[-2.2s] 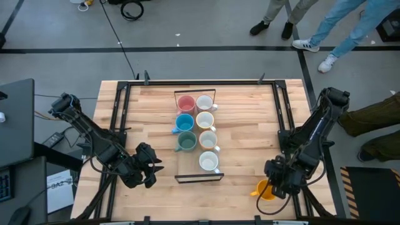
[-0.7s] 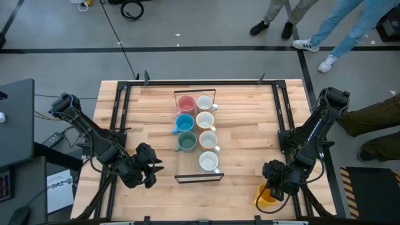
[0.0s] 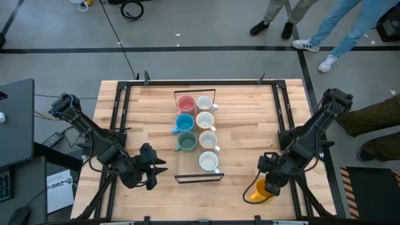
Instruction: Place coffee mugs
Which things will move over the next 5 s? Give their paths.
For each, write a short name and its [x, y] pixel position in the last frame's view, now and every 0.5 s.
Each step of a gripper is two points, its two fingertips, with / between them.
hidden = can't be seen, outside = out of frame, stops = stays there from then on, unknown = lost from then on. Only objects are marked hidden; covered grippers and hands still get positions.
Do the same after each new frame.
yellow mug: [263, 191] [259, 167] [245, 142] [234, 133] [225, 129] [221, 128] stops
robot's left gripper: [166, 163]/[168, 169] [177, 160]/[178, 167] [186, 146]/[187, 153] [194, 133]/[196, 140] [202, 128]/[205, 134] [212, 124]/[215, 130] [212, 126]/[214, 132] stops
robot's right gripper: [266, 184]/[266, 183] [265, 161]/[266, 160] [251, 134]/[252, 133] [235, 124]/[236, 123] [227, 122]/[227, 121] [226, 121]/[226, 120] stops

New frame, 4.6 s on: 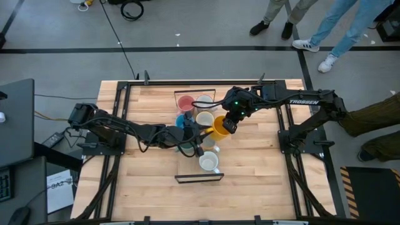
yellow mug: [219, 128] [219, 128] [219, 128] [219, 128] [221, 126] [212, 127] [190, 141] [185, 152] [185, 159] [188, 162] [190, 165]
robot's left gripper: [212, 126]/[213, 131] [212, 127]/[213, 130] [212, 127]/[213, 130] [212, 127]/[213, 130] [212, 126]/[213, 129] [204, 127]/[205, 130] [178, 143]/[179, 146] [172, 154]/[173, 157] [175, 162]/[176, 165] [180, 164]/[181, 167] [181, 168]/[182, 171]
robot's right gripper: [223, 122]/[224, 121] [223, 122]/[224, 121] [222, 122]/[224, 120] [220, 123]/[223, 118] [227, 116]/[229, 111] [238, 109]/[240, 104] [240, 111]/[242, 106] [239, 114]/[241, 109] stops

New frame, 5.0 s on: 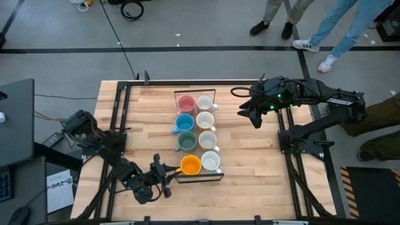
robot's left gripper: [181, 168]/[182, 171] [181, 169]/[182, 173] [180, 167]/[182, 175] [179, 166]/[182, 175] [176, 157]/[178, 166] [174, 128]/[174, 138] [155, 122]/[156, 131] [149, 121]/[150, 129] [152, 124]/[153, 132] stops
robot's right gripper: [237, 114]/[239, 108] [237, 114]/[239, 108] [237, 114]/[239, 108] [237, 114]/[239, 108] [240, 117]/[241, 111] [249, 118]/[249, 110] [252, 117]/[253, 109] [265, 116]/[265, 109] [269, 120]/[268, 113] [264, 127]/[262, 120] [254, 131]/[253, 124]

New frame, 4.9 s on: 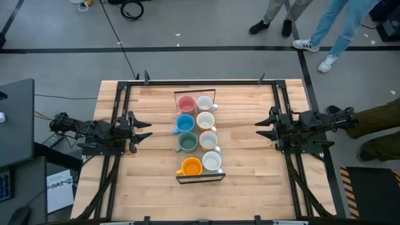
robot's right gripper: [255, 132]/[254, 125] [252, 131]/[252, 124] [249, 130]/[249, 123] stops

